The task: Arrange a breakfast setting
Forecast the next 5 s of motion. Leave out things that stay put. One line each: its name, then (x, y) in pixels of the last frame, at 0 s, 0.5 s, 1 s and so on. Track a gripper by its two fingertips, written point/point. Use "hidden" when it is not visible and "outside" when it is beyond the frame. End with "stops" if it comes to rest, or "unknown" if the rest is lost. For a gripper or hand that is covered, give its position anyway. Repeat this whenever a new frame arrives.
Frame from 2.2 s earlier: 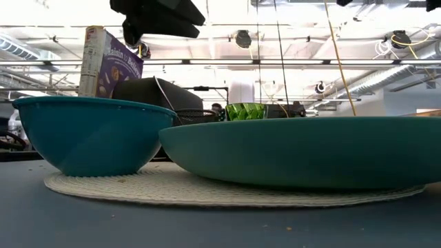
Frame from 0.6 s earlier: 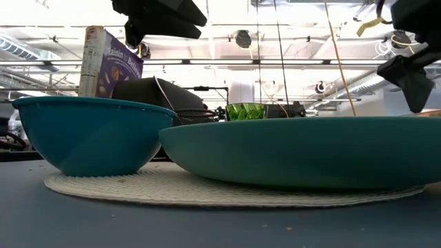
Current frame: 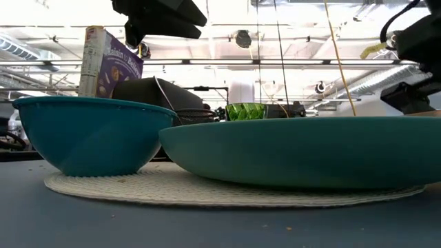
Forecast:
brown wooden cup: hidden hidden hidden hidden hidden hidden hidden hidden (417, 80) (387, 8) hidden
robot's left gripper: (201, 36)/(205, 24) (201, 36)/(205, 24) (201, 36)/(205, 24) (201, 36)/(205, 24) (201, 36)/(206, 24) (201, 37)/(206, 25) (201, 37)/(206, 25) (201, 37)/(206, 25) (201, 36)/(206, 25) (219, 15)/(224, 3) outside
robot's right gripper: outside/(417, 134) outside/(398, 134) outside/(398, 134) outside/(399, 134) outside/(404, 137) outside/(406, 146) outside/(410, 146) outside/(409, 136) (438, 70)/(396, 101) outside/(351, 5) outside

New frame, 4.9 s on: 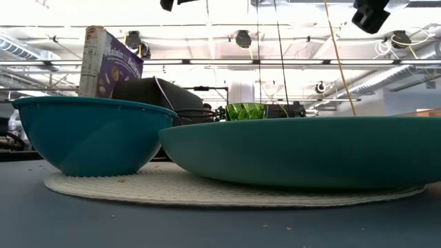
brown wooden cup: hidden hidden hidden (282, 6) (272, 11) (257, 9) (254, 10) stops
robot's left gripper: outside outside outside outside outside outside (251, 0)/outside stops
robot's right gripper: outside outside outside/(284, 12) outside/(278, 30) (277, 0)/(273, 41) outside/(255, 33) outside/(252, 34) outside/(252, 34) outside/(252, 35) outside/(252, 37) outside/(252, 39)

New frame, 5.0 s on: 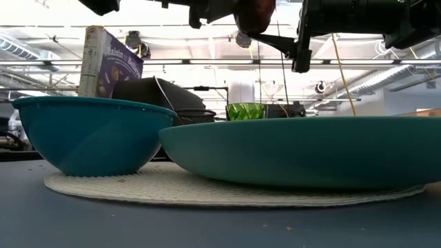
brown wooden cup: (254, 12) (255, 13) (255, 14) (255, 15) (255, 17) (254, 17) (254, 17) (254, 17) (255, 18) (272, 24) (301, 56)
robot's left gripper: (253, 3)/outside (253, 3)/outside (253, 8)/outside (253, 9)/outside (252, 14)/outside (252, 14)/outside (252, 14)/outside (252, 14)/outside (249, 19)/outside stops
robot's right gripper: outside/(252, 39) outside/(252, 40) outside/(252, 32) outside/(265, 25) outside/(257, 23) outside/(254, 26) (258, 4)/(255, 23) (258, 4)/(255, 23) (257, 6)/(256, 26) (271, 19)/(273, 33) (298, 49)/(302, 59)

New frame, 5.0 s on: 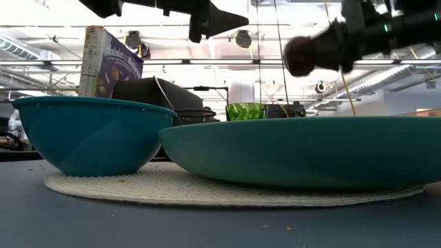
brown wooden cup: (301, 56) (305, 80) (306, 90) (304, 95) (301, 106) (300, 103) (300, 106) (292, 114) (292, 120) hidden hidden
robot's right gripper: (298, 49)/(302, 59) (304, 71)/(305, 80) (309, 82)/(301, 93) (311, 86)/(298, 96) (308, 97)/(291, 105) (309, 100)/(290, 108) (312, 98)/(291, 104) (301, 102)/(280, 108) (307, 118)/(283, 123) (301, 137)/(280, 141) (300, 138)/(279, 142)

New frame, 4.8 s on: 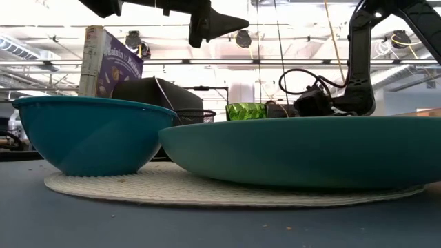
robot's right gripper: (301, 138)/(279, 141) (300, 139)/(279, 142) (299, 138)/(279, 143) (301, 138)/(277, 145) (302, 137)/(277, 145) (299, 129)/(275, 138) (295, 120)/(274, 132) (295, 120)/(274, 132) (286, 131)/(271, 139) (285, 131)/(271, 139) (280, 121)/(270, 136)

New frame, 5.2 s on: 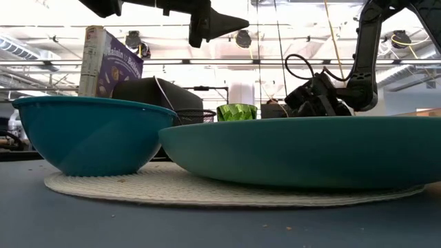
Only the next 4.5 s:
robot's left gripper: (250, 23)/outside (249, 30)/outside (250, 29)/outside (249, 29)/outside (248, 39)/(267, 12) stops
robot's right gripper: (281, 123)/(268, 133) (286, 83)/(267, 89) (313, 10)/(279, 26) outside/(281, 19) (290, 47)/(276, 63) (295, 95)/(278, 100) (283, 126)/(267, 123) (283, 133)/(270, 129) stops

